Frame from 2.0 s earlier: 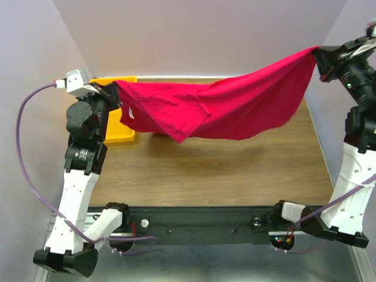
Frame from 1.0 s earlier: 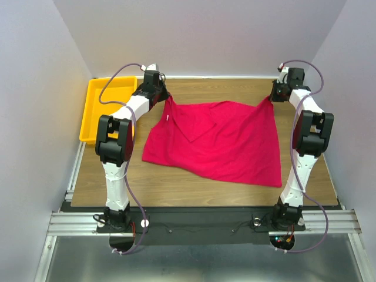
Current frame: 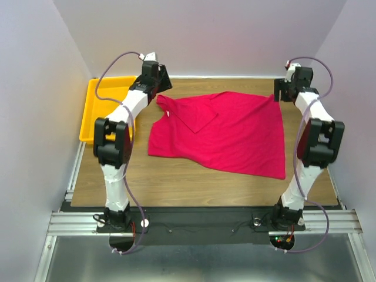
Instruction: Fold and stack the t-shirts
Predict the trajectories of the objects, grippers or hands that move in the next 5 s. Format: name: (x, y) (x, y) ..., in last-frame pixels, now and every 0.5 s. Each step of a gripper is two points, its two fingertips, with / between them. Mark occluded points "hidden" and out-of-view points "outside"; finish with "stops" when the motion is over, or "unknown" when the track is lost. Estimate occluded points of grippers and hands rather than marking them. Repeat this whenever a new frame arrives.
red t-shirt: (222, 133) (222, 133) (222, 133) (222, 133) (222, 134) (223, 142) (223, 149) stops
robot's left gripper: (160, 87)/(171, 84) (146, 135)/(157, 131) (148, 158)/(159, 152) (155, 152)/(155, 152) (153, 151)/(153, 151) (156, 162)/(156, 162) (149, 159)/(159, 155) (179, 130)/(189, 134) (196, 147)/(201, 155) (197, 146)/(201, 153) (198, 149)/(200, 152)
robot's right gripper: (276, 98)/(291, 97) (273, 157)/(288, 148) (271, 172)/(283, 165) (272, 176)/(284, 171) (279, 173)/(280, 173) (291, 176)/(291, 176) (285, 167)/(302, 157) (265, 126)/(276, 125) (257, 132)/(266, 132) (261, 132)/(269, 133) (262, 132)/(270, 133)

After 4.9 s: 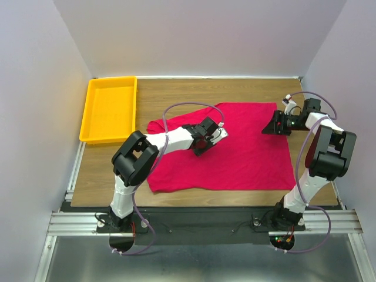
red t-shirt: (223, 150) (223, 150) (223, 150) (223, 150) (223, 150) (223, 150) (222, 145) (216, 131) (203, 104) (200, 82) (218, 120)
robot's left gripper: (197, 148)/(200, 153) (199, 150)/(199, 150) (202, 143)/(202, 143) (202, 139)/(202, 139) (202, 139)/(202, 139) (200, 135)/(200, 135) (170, 97)/(170, 97) (163, 67)/(163, 67) (126, 40)/(126, 40) (23, 20)/(23, 20) (48, 16)/(48, 16)
robot's right gripper: (262, 132)/(270, 133) (262, 132)/(270, 133) (272, 110)/(281, 112) (272, 101)/(279, 103) (273, 103)/(276, 104) (274, 103)/(274, 103) (276, 87)/(276, 87) (284, 70)/(284, 70) (313, 42)/(313, 42) outside outside

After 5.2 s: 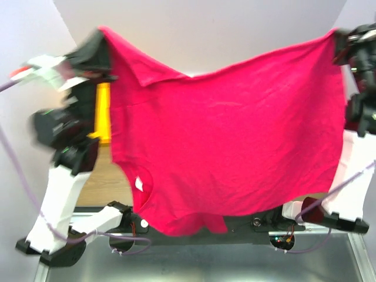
red t-shirt: (226, 135) (220, 164) (216, 156) (216, 153) (217, 148) (218, 135) (219, 122) (224, 130) (223, 149) (221, 146) (222, 143)
robot's left gripper: (111, 27)/(111, 27) (167, 82)/(167, 82) (167, 75)/(167, 75) (164, 78)/(164, 78) (166, 81)/(166, 81) (131, 55)/(131, 55) (56, 44)/(56, 44) (103, 27)/(103, 27) (173, 94)/(173, 94) (170, 75)/(170, 75) (169, 83)/(169, 83)
robot's right gripper: (339, 29)/(339, 29) (274, 104)/(274, 104) (271, 97)/(271, 97) (272, 97)/(272, 97) (271, 97)/(271, 97) (285, 65)/(285, 65) (368, 9)/(368, 9) (342, 32)/(342, 32) (277, 105)/(277, 105) (278, 96)/(278, 96) (277, 93)/(277, 93)

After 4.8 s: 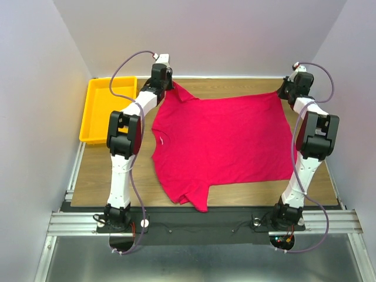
red t-shirt: (222, 143) (222, 143) (222, 143) (222, 144) (222, 144) (222, 146) (222, 147) (222, 148) stops
robot's left gripper: (170, 82)/(170, 82) (170, 87)/(170, 87) (170, 89)/(170, 89) (169, 92)/(169, 92) (167, 95)/(167, 95) (167, 97)/(167, 97) (167, 100)/(167, 100) (168, 107)/(168, 107) (169, 113)/(169, 113) (170, 117)/(170, 117) (170, 118)/(170, 118)
robot's right gripper: (278, 91)/(278, 91) (277, 93)/(277, 93) (278, 98)/(278, 98) (281, 94)/(281, 94) (282, 95)/(282, 95) (284, 95)/(284, 95) (284, 98)/(284, 98) (286, 99)/(286, 99) (285, 104)/(285, 104) (286, 105)/(286, 105) (286, 108)/(286, 108)

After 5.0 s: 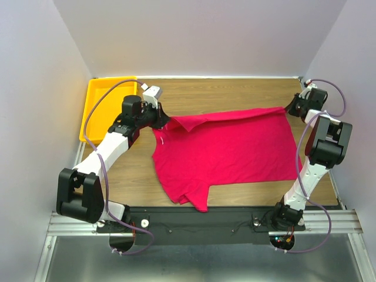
robot's left gripper: (170, 118)/(170, 118) (170, 123)/(170, 123) (169, 126)/(169, 126) (169, 127)/(169, 127) (169, 130)/(169, 130) stops
robot's right gripper: (286, 108)/(286, 108) (287, 110)/(287, 110) (287, 111)/(287, 111) (287, 113)/(287, 113) (287, 113)/(287, 113) (287, 113)/(287, 113) (287, 115)/(287, 115) (283, 113)/(294, 116) (285, 107)/(294, 109) (285, 113)/(292, 115) (286, 117)/(289, 119)

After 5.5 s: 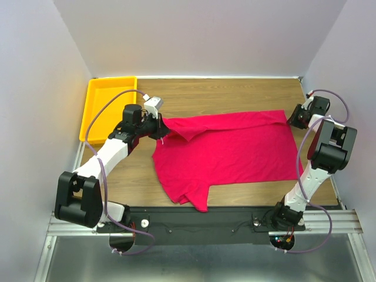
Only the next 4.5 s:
robot's left gripper: (170, 130)/(170, 130) (169, 130)/(169, 130) (169, 130)/(169, 130) (170, 131)/(170, 131) (171, 134)/(171, 134) (171, 136)/(171, 136) (172, 137)/(172, 137) (172, 137)/(172, 137) stops
robot's right gripper: (288, 122)/(291, 123) (287, 112)/(292, 114) (283, 109)/(287, 111) (284, 111)/(285, 112) (285, 109)/(285, 109) (285, 106)/(287, 107) (283, 110)/(286, 111) (284, 111)/(284, 111) (285, 106)/(285, 106) (283, 107)/(287, 109)

